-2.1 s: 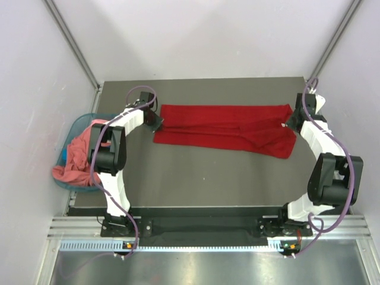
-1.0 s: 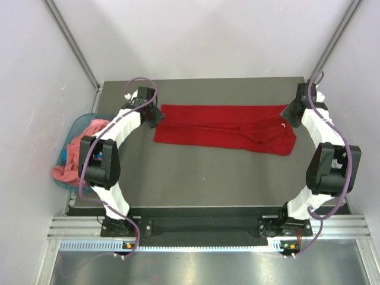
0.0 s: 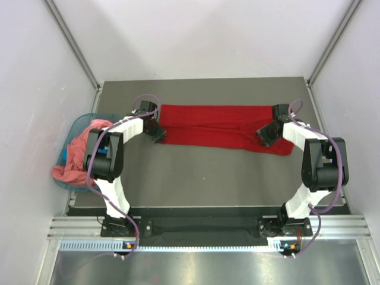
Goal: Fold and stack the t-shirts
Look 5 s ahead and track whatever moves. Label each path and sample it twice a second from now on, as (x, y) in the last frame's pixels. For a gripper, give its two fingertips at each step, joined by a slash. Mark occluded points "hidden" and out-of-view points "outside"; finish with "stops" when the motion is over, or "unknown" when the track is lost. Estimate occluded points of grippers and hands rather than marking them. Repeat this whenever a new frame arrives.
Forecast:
robot's right gripper: (256, 138)/(259, 142) (259, 127)/(259, 127) (251, 115)/(251, 115) (245, 110)/(250, 112) (253, 114)/(256, 116) (244, 118)/(248, 119) (239, 110)/(244, 112) (301, 140)/(305, 145) (295, 151)/(298, 156) (293, 151)/(296, 156) (285, 143)/(289, 147)

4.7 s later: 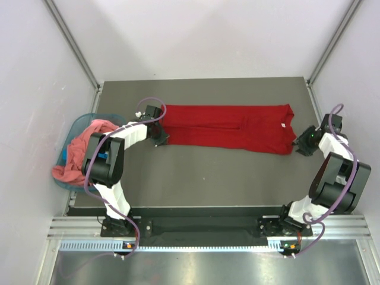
robot's left gripper: (166, 143)/(166, 143) (167, 143)/(167, 143) (167, 143)/(167, 143) (167, 143)/(167, 143) (167, 143)/(167, 143) (164, 145)/(164, 145) (160, 145)/(160, 145) (161, 138)/(163, 138) (164, 139)/(165, 139) (161, 140)/(162, 139) (159, 140)/(159, 139)
robot's right gripper: (292, 145)/(297, 150) (283, 144)/(287, 147) (284, 146)/(285, 147) (290, 145)/(290, 145) (292, 144)/(294, 146) (287, 150)/(287, 150) (290, 152)/(290, 152) (283, 147)/(283, 148) (286, 148)/(286, 148) (291, 145)/(291, 145) (285, 151)/(285, 151)

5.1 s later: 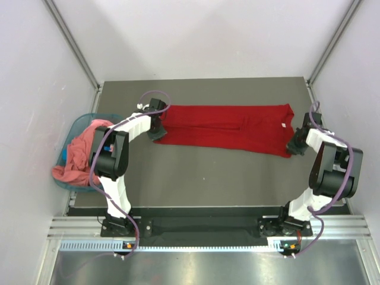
red t-shirt: (229, 128) (229, 128) (229, 128) (229, 128) (229, 128) (230, 127) (233, 126) (236, 124) (234, 124) (231, 124) (228, 124)
robot's left gripper: (158, 140)/(159, 139) (156, 139)/(157, 139) (153, 137)/(155, 136) (164, 126)/(166, 125) (160, 141)/(162, 140) (156, 145)/(159, 144) (157, 129)/(160, 128) (164, 120)/(169, 119) (164, 117)/(168, 116) (166, 118)/(166, 118) (159, 123)/(159, 123)
robot's right gripper: (288, 152)/(288, 152) (292, 151)/(292, 151) (291, 144)/(294, 147) (275, 136)/(281, 141) (280, 138)/(287, 143) (284, 138)/(291, 142) (290, 129)/(297, 133) (291, 116)/(299, 119) (289, 113)/(296, 116) (285, 113)/(293, 118) (282, 125)/(287, 130)

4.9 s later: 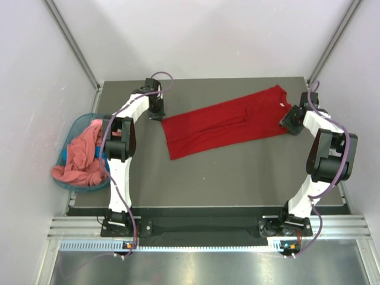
red t-shirt: (229, 123) (224, 125) (227, 125) (230, 126) (230, 126) (230, 126) (230, 126) (230, 126) (231, 126) (233, 136) (234, 141)
robot's left gripper: (161, 121)/(161, 121) (155, 126)/(155, 126) (156, 132)/(156, 132) (164, 141)/(164, 141) (164, 141)/(164, 141) (164, 141)/(164, 141) (164, 141)/(164, 141) (164, 141)/(164, 141) (165, 142)/(165, 142) (164, 161)/(168, 159) (175, 160)/(180, 159)
robot's right gripper: (280, 127)/(286, 132) (284, 122)/(289, 128) (288, 119)/(289, 120) (292, 113)/(296, 116) (272, 128)/(279, 133) (216, 156)/(224, 159) (192, 163)/(200, 164) (191, 169)/(199, 170) (197, 171)/(197, 171) (216, 189)/(216, 189) (239, 202)/(243, 202)

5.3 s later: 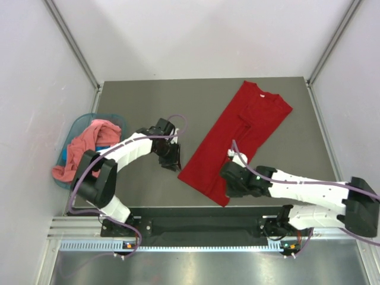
robot's left gripper: (176, 170)/(181, 170) (172, 172)/(172, 172) (177, 162)/(179, 162) (179, 171)/(183, 171) (179, 173)/(179, 173) (176, 171)/(176, 171) (174, 164)/(175, 164) (181, 169)/(184, 169) (179, 169)/(179, 169) (177, 167)/(179, 167) (197, 160)/(198, 160)
robot's right gripper: (227, 192)/(227, 192) (207, 189)/(207, 189) (206, 186)/(206, 186) (204, 183)/(204, 183) (205, 182)/(205, 182) (206, 185)/(206, 185) (207, 187)/(208, 187) (246, 143)/(255, 147) (282, 122)/(288, 129) (285, 111)/(289, 117) (288, 109)/(290, 113)

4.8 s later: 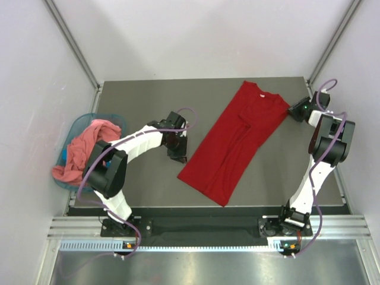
red t-shirt: (235, 143) (235, 143) (236, 143) (236, 143) (237, 143) (237, 142) (238, 142) (239, 142) (240, 141) stops
robot's left gripper: (185, 162)/(186, 162) (222, 176)/(223, 177) (224, 200)/(225, 201) (225, 201)/(226, 201) (226, 201)/(226, 201) (226, 201)/(226, 201) (226, 201)/(226, 201) (230, 202)/(231, 203) (252, 185)/(254, 187) (189, 160)/(193, 160) (187, 174)/(190, 174)
robot's right gripper: (288, 110)/(290, 113) (289, 110)/(291, 113) (291, 110)/(291, 110) (292, 106)/(294, 108) (295, 107)/(296, 108) (287, 106)/(287, 106) (288, 105)/(288, 105) (287, 101)/(287, 101) (287, 96)/(288, 96) (289, 85)/(292, 88) (249, 126)/(256, 130)

